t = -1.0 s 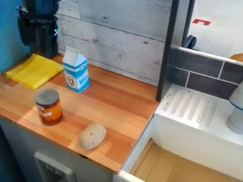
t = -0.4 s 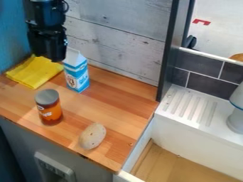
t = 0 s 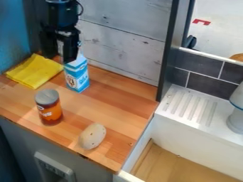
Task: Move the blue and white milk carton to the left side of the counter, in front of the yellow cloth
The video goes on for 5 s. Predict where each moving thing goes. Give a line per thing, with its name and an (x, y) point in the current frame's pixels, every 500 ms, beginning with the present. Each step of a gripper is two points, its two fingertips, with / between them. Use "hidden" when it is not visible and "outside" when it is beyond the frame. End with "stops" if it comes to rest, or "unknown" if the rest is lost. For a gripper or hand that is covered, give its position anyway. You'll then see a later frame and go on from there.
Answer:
blue and white milk carton: (76, 71) (76, 71) (76, 71) (77, 71) (51, 63) (19, 53) (2, 70) (5, 86) (4, 86) stops
black robot gripper: (69, 62)/(49, 57) (76, 56)/(57, 48) (77, 59)/(60, 51) (79, 66)/(62, 58) (50, 57)/(37, 51) (14, 45)/(6, 40) outside (3, 81)/(0, 77) (2, 80)/(0, 75) (0, 79)/(0, 75) outside

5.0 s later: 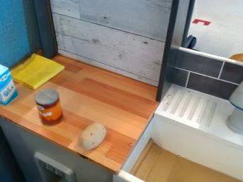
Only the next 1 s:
black robot gripper: outside (17, 67)/(8, 59) (66, 109)/(48, 95)

